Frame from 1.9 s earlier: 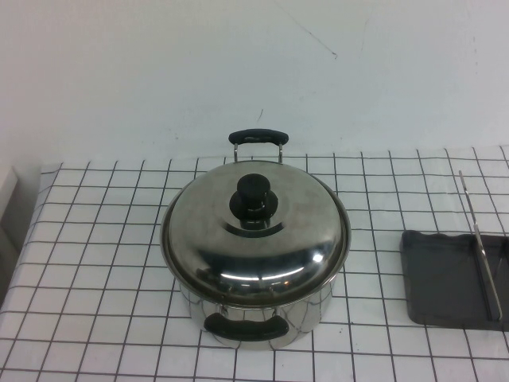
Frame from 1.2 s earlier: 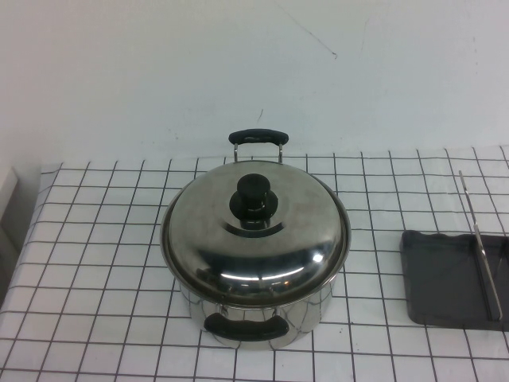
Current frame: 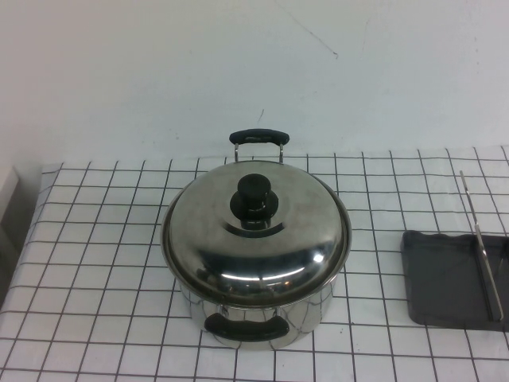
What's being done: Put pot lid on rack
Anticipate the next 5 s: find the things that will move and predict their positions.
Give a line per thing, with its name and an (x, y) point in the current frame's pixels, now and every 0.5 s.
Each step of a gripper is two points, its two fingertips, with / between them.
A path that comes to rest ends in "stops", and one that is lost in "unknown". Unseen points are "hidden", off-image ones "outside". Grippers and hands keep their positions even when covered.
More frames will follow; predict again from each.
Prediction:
steel pot lid with black knob: (254, 232) (254, 232) (254, 232) (254, 232) (277, 198) (306, 156) (328, 157) (349, 169) (366, 179) stops
robot's left gripper: outside (70, 129)/(127, 141) (226, 153)/(272, 173) (245, 167)/(287, 177) (262, 167)/(286, 174) (268, 64)/(292, 60) (321, 69)/(338, 66) (335, 96)/(353, 97) (336, 96)/(354, 98) stops
robot's right gripper: outside outside outside outside outside outside outside outside outside outside (447, 155)/(459, 170)

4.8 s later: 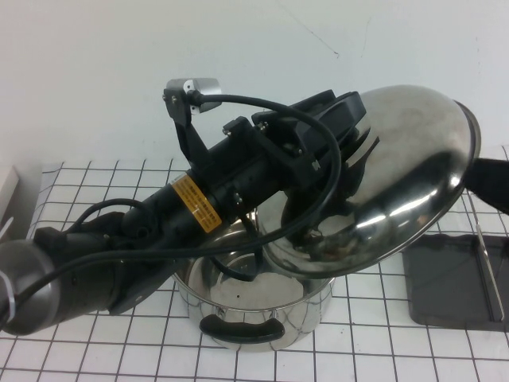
steel pot lid with black knob: (369, 181) (370, 181) (403, 156) (457, 142) (497, 161) (507, 168) (506, 175) (500, 192) (504, 211) (507, 226) (507, 226)
robot's left gripper: (338, 97)/(354, 97) (339, 99)/(355, 99) (326, 109)/(351, 109) (240, 100)/(252, 96) (248, 136)/(248, 136) (251, 144)/(251, 144) (254, 154)/(254, 154) (256, 161)/(256, 161) (256, 161)/(256, 161) (241, 155)/(241, 155) (114, 167)/(114, 167)
robot's right gripper: (485, 179)/(501, 191) (432, 125)/(440, 137) (419, 117)/(421, 118) (463, 109)/(465, 108) outside outside outside outside (482, 144)/outside outside outside

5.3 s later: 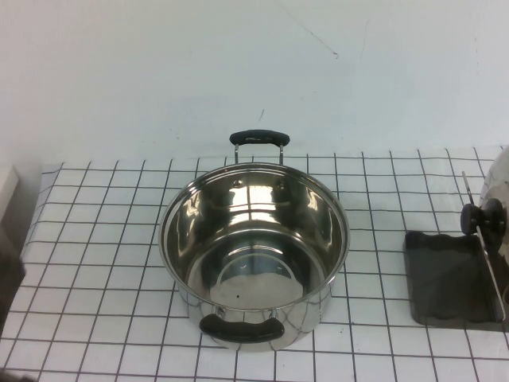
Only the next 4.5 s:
robot's left gripper: (10, 256)/(10, 256) outside outside outside outside outside outside outside outside outside

